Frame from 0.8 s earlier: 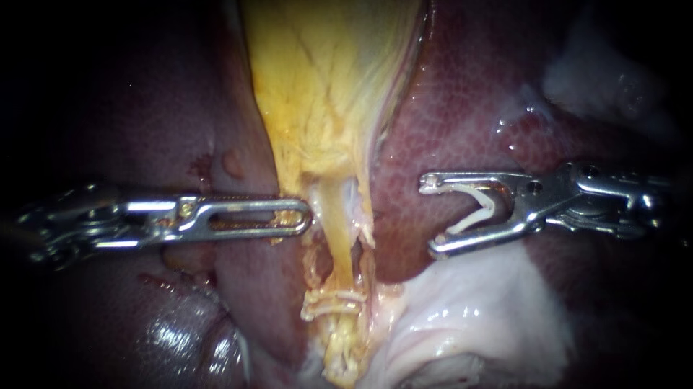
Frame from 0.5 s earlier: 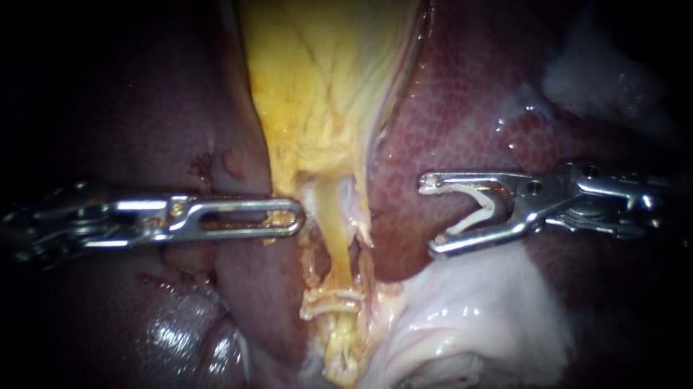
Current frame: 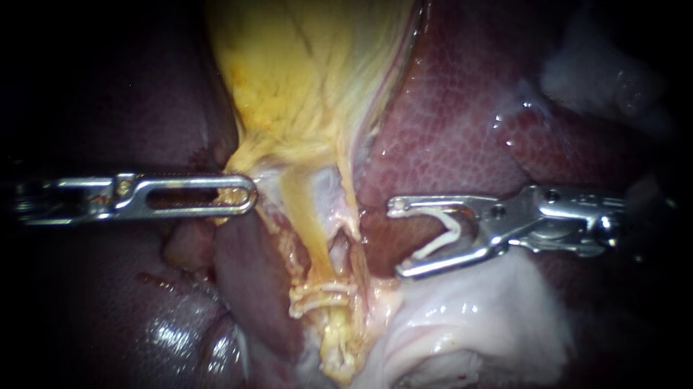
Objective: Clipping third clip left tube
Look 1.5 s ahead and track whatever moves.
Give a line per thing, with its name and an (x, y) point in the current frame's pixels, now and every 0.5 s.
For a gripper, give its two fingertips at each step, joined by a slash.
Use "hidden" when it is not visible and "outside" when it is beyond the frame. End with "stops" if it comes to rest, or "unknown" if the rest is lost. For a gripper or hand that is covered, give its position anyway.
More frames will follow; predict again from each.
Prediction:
white surgical clip: (434, 232) (375, 267) (345, 279) (319, 288)
right gripper: (388, 205)/(397, 272) (338, 241)/(343, 298) (312, 257)/(312, 312) (280, 271)/(288, 325)

